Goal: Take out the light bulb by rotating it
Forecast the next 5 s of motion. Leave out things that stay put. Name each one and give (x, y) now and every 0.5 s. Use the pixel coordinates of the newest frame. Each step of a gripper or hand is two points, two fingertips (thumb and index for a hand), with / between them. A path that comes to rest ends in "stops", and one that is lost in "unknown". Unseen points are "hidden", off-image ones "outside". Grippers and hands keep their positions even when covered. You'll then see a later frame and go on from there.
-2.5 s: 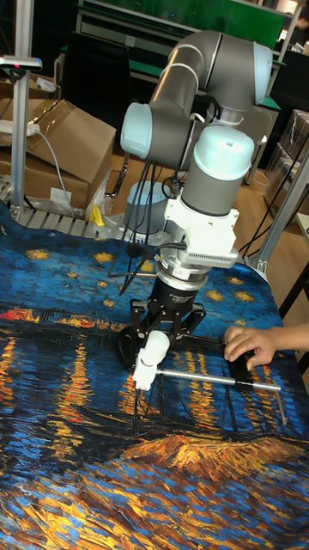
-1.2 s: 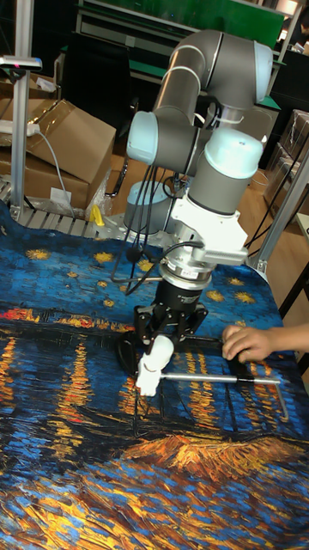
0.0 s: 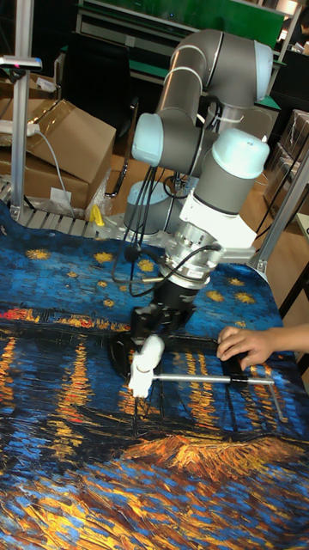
white light bulb: (150, 353) (150, 352) (150, 351) (151, 349) (151, 348) (151, 348) (151, 347) (151, 346) stops
white bulb socket: (141, 380) (142, 379) (143, 378) (143, 378) (143, 376) (143, 375) (143, 374) (143, 373) stops
black two-finger gripper: (138, 351)/(162, 347) (136, 349)/(162, 346) (134, 346)/(162, 344) (135, 328)/(164, 325) (136, 322)/(165, 320) (137, 319)/(166, 319) (138, 322)/(168, 322) (140, 328)/(169, 328) (142, 333)/(171, 334) (137, 338)/(166, 339) (137, 340)/(166, 340)
hand on the left: (242, 370)/(222, 360) (244, 370)/(224, 360) (246, 371)/(225, 361) (246, 371)/(225, 361) (246, 371)/(226, 361) stops
hand on the right: outside outside outside (165, 347)/(139, 350) (201, 362)/(174, 366) (246, 382)/(218, 385) (258, 385)/(229, 389) (262, 384)/(234, 390) (267, 383)/(238, 391) stops

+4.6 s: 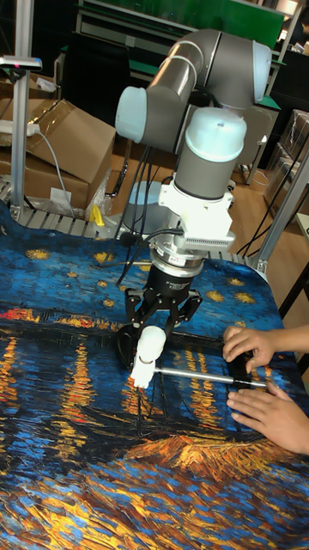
white light bulb: (152, 344) (152, 344) (152, 344) (152, 344) (152, 345) (153, 347) (153, 350) (154, 354) (154, 356) (154, 356) (153, 361)
white bulb socket: (143, 371) (143, 371) (143, 371) (143, 371) (143, 372) (143, 373) (143, 377) (143, 381) (143, 382) (144, 383) (145, 389)
black C-clamp: (195, 359) (195, 359) (195, 359) (195, 359) (194, 359) (194, 360) (193, 361) (191, 363) (191, 364) (191, 364) (190, 367)
black two-finger gripper: (136, 339)/(165, 340) (137, 340)/(166, 340) (139, 341)/(168, 341) (140, 343)/(168, 344) (141, 345)/(168, 345) (141, 346)/(168, 345) (144, 352)/(168, 346) (147, 357)/(168, 348) (150, 359)/(166, 347) (153, 361)/(163, 346) (152, 369)/(160, 352)

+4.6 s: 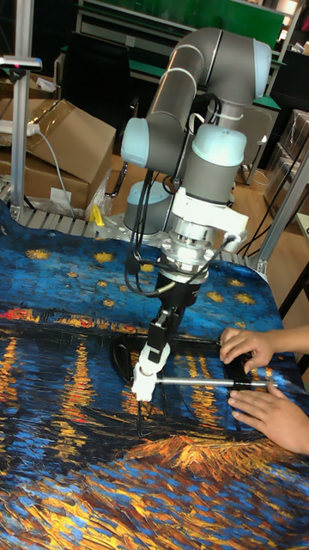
white light bulb: (154, 357) (153, 362) (152, 364) (152, 361) (152, 358) (153, 357) (153, 355) (153, 354) (153, 352) stops
white bulb socket: (144, 384) (145, 390) (145, 392) (145, 388) (146, 386) (146, 384) (146, 383) (146, 382) (146, 381) stops
black two-finger gripper: (154, 362)/(162, 346) (152, 371)/(160, 353) (148, 374)/(156, 354) (140, 364)/(152, 346) (134, 349)/(154, 336) (135, 334)/(165, 328) (138, 335)/(169, 333) (140, 339)/(170, 340) (140, 343)/(169, 344) (140, 346)/(169, 347) (141, 348)/(168, 348)
hand on the left: (246, 373)/(225, 363) (244, 373)/(224, 364) (244, 374)/(224, 364) (246, 374)/(226, 364) (232, 373)/(211, 363) (193, 371)/(174, 360) (194, 370)/(176, 363) (207, 370)/(189, 368) (225, 369)/(210, 369) (240, 369)/(226, 371) (240, 369)/(226, 371)
hand on the right: (268, 384)/(239, 392) (268, 385)/(240, 393) (268, 385)/(240, 394) (269, 385)/(241, 393) (270, 384)/(240, 391) (270, 383)/(239, 385) stops

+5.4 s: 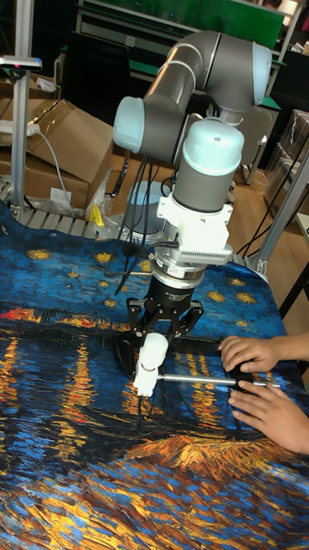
white light bulb: (154, 351) (154, 351) (154, 352) (154, 351) (154, 350) (154, 351) (154, 352) (154, 354) (154, 357) (153, 360) (154, 362)
white bulb socket: (146, 379) (146, 379) (146, 379) (146, 379) (146, 378) (145, 378) (146, 380) (146, 382) (146, 385) (146, 388) (146, 391)
black two-finger gripper: (141, 348)/(168, 349) (142, 350)/(168, 351) (142, 351)/(168, 353) (142, 351)/(168, 353) (142, 350)/(168, 353) (143, 352)/(168, 351) (145, 354)/(168, 350) (147, 357)/(167, 349) (147, 360)/(164, 349) (148, 364)/(160, 350) (149, 368)/(158, 352)

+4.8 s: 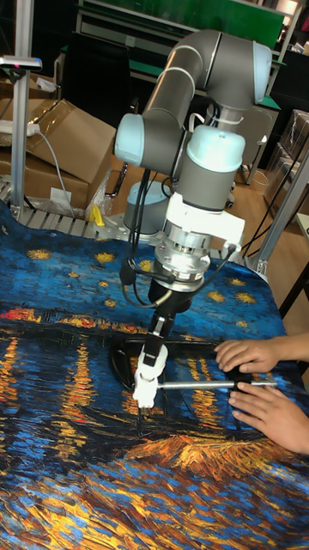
black two-finger gripper: (149, 365)/(158, 350) (149, 373)/(158, 354) (147, 375)/(158, 355) (138, 363)/(154, 346) (134, 353)/(154, 340) (136, 346)/(162, 338) (138, 342)/(168, 338) (140, 346)/(169, 344) (141, 350)/(170, 350) (142, 351)/(171, 352) (142, 339)/(169, 340)
hand on the left: (239, 369)/(225, 371) (240, 369)/(225, 371) (240, 369)/(226, 371) (241, 369)/(227, 370) (231, 369)/(216, 369) (206, 370)/(188, 368) (189, 372)/(170, 368) (207, 371)/(190, 369) (225, 371)/(210, 371) (239, 371)/(226, 372) (239, 371)/(227, 372)

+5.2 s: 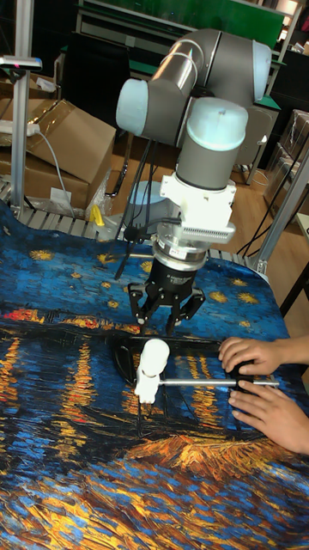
white light bulb: (154, 358) (155, 354) (156, 350) stops
white bulb socket: (147, 386) (148, 382) (148, 378) stops
black two-finger gripper: (141, 335)/(169, 336) (143, 336)/(172, 339) (145, 338)/(175, 341) (145, 344)/(174, 348) (144, 347)/(174, 350) (144, 346)/(174, 349) (144, 347)/(174, 350) (143, 348)/(174, 350) (144, 350)/(173, 352) (144, 352)/(172, 354) (144, 354)/(171, 355)

